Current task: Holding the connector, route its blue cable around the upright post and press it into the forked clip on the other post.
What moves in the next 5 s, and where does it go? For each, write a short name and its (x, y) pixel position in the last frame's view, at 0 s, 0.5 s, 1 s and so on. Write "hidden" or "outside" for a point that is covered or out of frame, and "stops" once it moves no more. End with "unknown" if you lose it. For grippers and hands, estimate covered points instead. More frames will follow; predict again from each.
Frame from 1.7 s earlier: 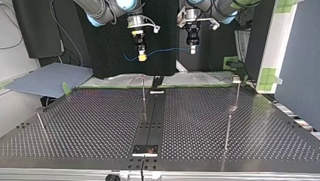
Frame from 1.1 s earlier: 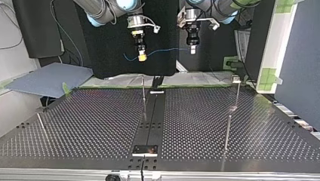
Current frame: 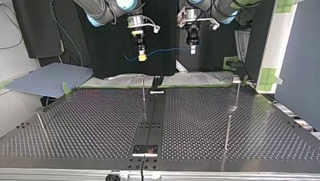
blue cable: (170, 50) (170, 50) (170, 50) (170, 50) (170, 50) (170, 50) (170, 49) (169, 48) (170, 51) (172, 58) (175, 64)
robot's left gripper: (193, 52) (193, 52) (193, 52) (193, 52) (193, 52) (192, 52) (192, 53) (181, 55) (183, 54) (191, 62) (195, 72)
robot's right gripper: (143, 57) (143, 57) (143, 57) (143, 57) (143, 57) (143, 57) (144, 57) (149, 52) (145, 55) (142, 61) (143, 74)

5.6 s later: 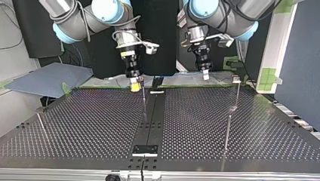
blue cable: (179, 73) (185, 86) (197, 100) (210, 114) (210, 116) (211, 118) (211, 120) (209, 120) (206, 118) (205, 116) (203, 113)
robot's left gripper: (206, 78) (220, 92) (241, 112) (258, 131) (270, 139) (273, 142) (260, 139) (252, 141) (242, 136) (239, 133) (238, 132)
robot's right gripper: (138, 86) (135, 97) (142, 105) (145, 117) (149, 119) (153, 120) (152, 122) (155, 119) (157, 117) (160, 110) (162, 101)

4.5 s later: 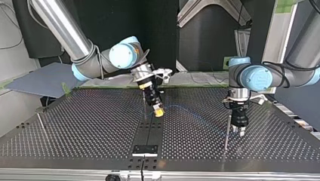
blue cable: (205, 116) (203, 113) (202, 110) (200, 107) (198, 104) (197, 102) (196, 99) (194, 98) (192, 97) stops
robot's left gripper: (239, 133) (238, 132) (229, 128) (226, 126) (226, 126) (228, 126) stops
robot's right gripper: (160, 110) (162, 101) (160, 94) (159, 88) (159, 79) (160, 71) (154, 63) (147, 53) (142, 59) (137, 62) (132, 63)

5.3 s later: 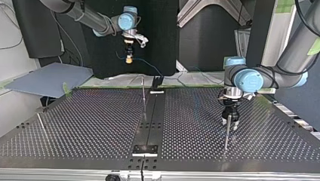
robot's left gripper: (230, 126) (231, 126) (231, 124) (233, 119) (246, 107) (252, 98) (259, 101) (270, 113) (273, 115) (248, 98) (239, 95)

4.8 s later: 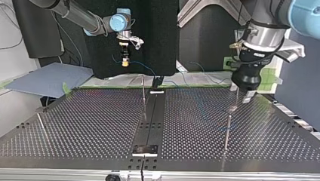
robot's left gripper: (241, 95) (235, 99) (242, 97) (252, 94) (256, 92) (251, 98) (234, 107) (219, 112) (203, 113) (203, 115) (206, 116)

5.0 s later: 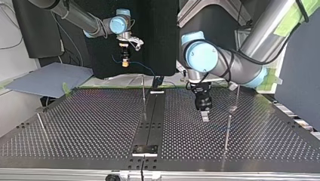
robot's left gripper: (206, 116) (202, 115) (191, 106) (188, 97) (183, 91) (181, 90) (175, 86) (169, 81) (165, 78) (159, 77) (156, 76)

